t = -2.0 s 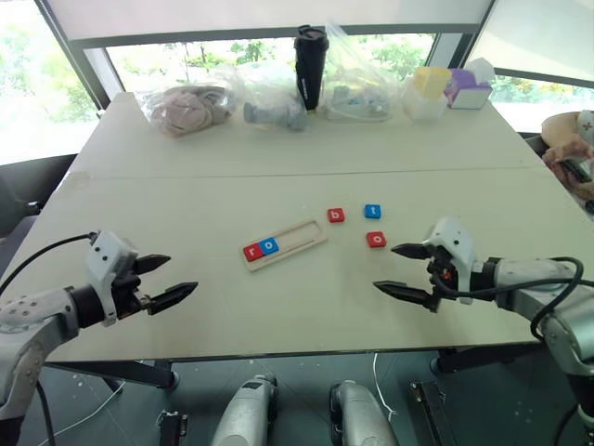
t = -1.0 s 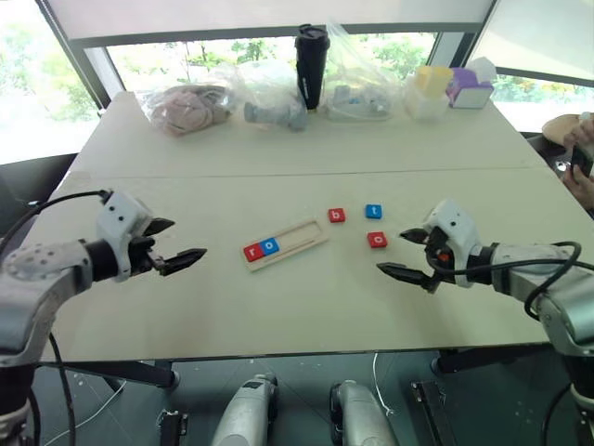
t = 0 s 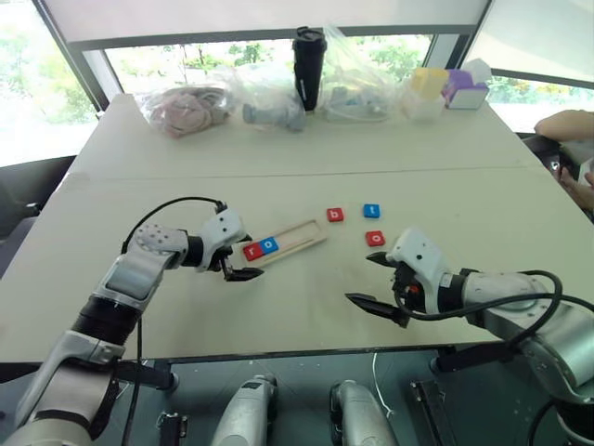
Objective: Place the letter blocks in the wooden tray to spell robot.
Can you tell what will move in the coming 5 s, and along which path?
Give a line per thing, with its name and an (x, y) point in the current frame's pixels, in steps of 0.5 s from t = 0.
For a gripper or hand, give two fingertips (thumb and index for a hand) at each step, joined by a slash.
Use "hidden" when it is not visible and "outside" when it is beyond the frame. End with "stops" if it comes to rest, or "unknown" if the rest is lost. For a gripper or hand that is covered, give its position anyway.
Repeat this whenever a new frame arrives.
wooden tray: (284, 244) (288, 245) (286, 278) (287, 282) (283, 281) stops
red letter r block: (252, 252) (258, 252) (251, 278) (252, 281) (249, 280) stops
blue letter o block: (268, 246) (274, 246) (270, 276) (271, 279) (267, 278) stops
red letter b block: (336, 215) (336, 215) (336, 215) (336, 215) (332, 214) (328, 213) (336, 209) (350, 204) (370, 221) (373, 247) (376, 265)
left gripper: (252, 239)/(265, 271) (255, 242)/(265, 269) (252, 264)/(253, 298) (254, 263)/(252, 305) (230, 246)/(239, 285) (206, 229)/(226, 265) (213, 226)/(235, 262) (223, 225)/(245, 260) (230, 229)/(249, 264) (235, 231)/(252, 266) (241, 238)/(254, 275)
right gripper: (366, 257)/(344, 295) (368, 256)/(346, 292) (380, 254)/(357, 289) (378, 256)/(356, 291) (360, 231)/(336, 252) (342, 206)/(316, 214) (346, 204)/(327, 209) (355, 203)/(342, 205) (390, 201)/(368, 206) (412, 204)/(378, 210) (413, 214)/(383, 236)
human hand on the right: (564, 168)/(557, 171) (566, 170)/(556, 173) (566, 168)/(557, 171) (566, 167)/(557, 170) (560, 164)/(550, 167) (554, 161)/(544, 164) (551, 160)/(541, 163) (551, 160)/(541, 163) (552, 160)/(542, 162) (555, 160)/(545, 162) (560, 160)/(549, 163)

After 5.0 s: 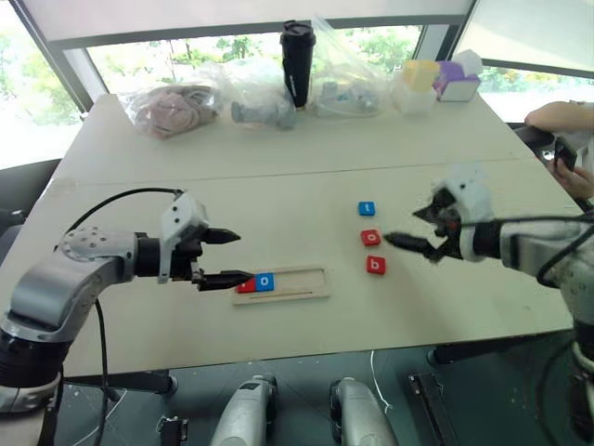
red letter b block: (376, 265) (376, 262) (369, 263) (334, 267) (300, 271) (283, 273) (277, 276) stops
left gripper: (241, 238)/(254, 275) (238, 250)/(250, 292) (238, 258)/(251, 299) (228, 263)/(241, 305) (217, 269)/(231, 310) (214, 269)/(229, 309) (216, 265)/(232, 304) (219, 266)/(236, 304) (220, 262)/(238, 300) (218, 259)/(236, 296) (224, 257)/(241, 294)
right gripper: (413, 214)/(383, 236) (387, 251)/(379, 287) (374, 247)/(367, 281) (339, 254)/(335, 281) (303, 260)/(302, 282) (285, 263)/(286, 283) (280, 265)/(280, 285) (284, 264)/(285, 283) (282, 263)/(283, 284) (289, 232)/(287, 271) (323, 231)/(317, 259)

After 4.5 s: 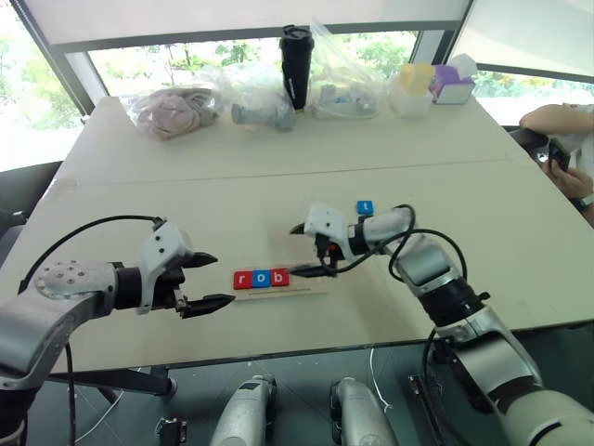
red letter o block: hidden hidden hidden (390, 239) (381, 248) (368, 269) (367, 269) (370, 269) (351, 267) (303, 267) (302, 273)
left gripper: (218, 259)/(236, 296) (224, 257)/(241, 294) (230, 255)/(247, 291) (237, 251)/(253, 289) (241, 248)/(253, 287) (240, 246)/(251, 285) (240, 245)/(251, 284) (235, 247)/(247, 287) (234, 251)/(246, 292) (230, 262)/(242, 304) (232, 265)/(246, 307)
right gripper: (289, 232)/(287, 271) (323, 231)/(317, 259) (358, 230)/(346, 247) (397, 236)/(381, 243) (388, 248)/(371, 252) (388, 259)/(341, 269) (398, 254)/(386, 291) (374, 254)/(369, 287) (356, 258)/(353, 277) (308, 256)/(305, 277) (306, 263)/(304, 283)

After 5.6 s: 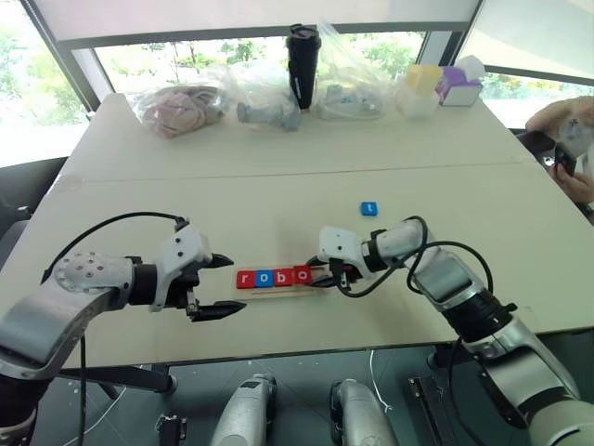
blue letter t block: (369, 209) (369, 209) hidden (362, 207) (361, 206) (360, 206) (365, 206) (370, 235) (366, 263) (358, 269) (360, 268)
left gripper: (234, 263)/(247, 305) (233, 261)/(246, 303) (231, 259)/(245, 300) (232, 251)/(247, 291) (230, 232)/(249, 270) (229, 213)/(251, 250) (233, 212)/(256, 247) (241, 219)/(261, 255) (241, 231)/(256, 270) (236, 246)/(246, 287) (241, 246)/(250, 289)
right gripper: (306, 264)/(304, 283) (318, 235)/(311, 271) (354, 197)/(336, 224) (360, 200)/(347, 216) (361, 200)/(342, 211) (362, 200)/(338, 207) (370, 203)/(350, 209) (377, 234)/(361, 240) (382, 255)/(364, 272) (386, 248)/(368, 286) (369, 247)/(363, 281)
human hand on the right: (560, 165)/(550, 168) (559, 165)/(549, 168) (555, 162)/(546, 165) (550, 160)/(540, 164) (548, 160)/(539, 164) (546, 161)/(537, 164) (551, 161)/(541, 164) (551, 160)/(542, 163) stops
human hand on the left: (557, 133)/(546, 132) (509, 126)/(500, 119) (529, 122)/(519, 116) (577, 119)/(568, 119) outside outside outside outside outside outside outside

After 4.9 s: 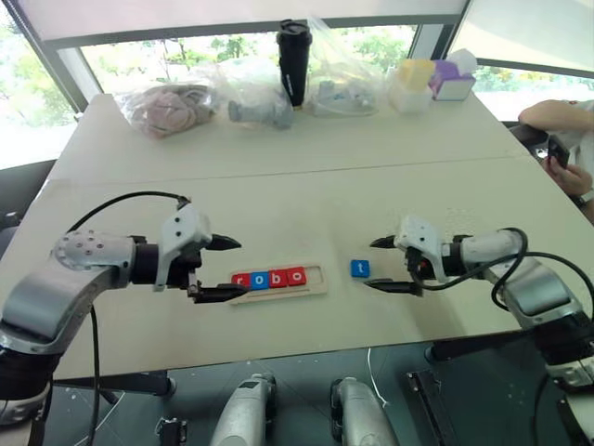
blue letter t block: (360, 269) (357, 267) (357, 267) (356, 266) (349, 266) (318, 269) (315, 274) (309, 272) stops
right gripper: (369, 244)/(363, 282) (364, 264)/(360, 270) (365, 250)/(362, 274) (360, 252)/(356, 281) (351, 255)/(348, 274) (318, 259)/(317, 280) (314, 264)/(315, 284) (309, 262)/(310, 283) (306, 255)/(308, 284) (312, 236)/(311, 275) (321, 222)/(313, 259)

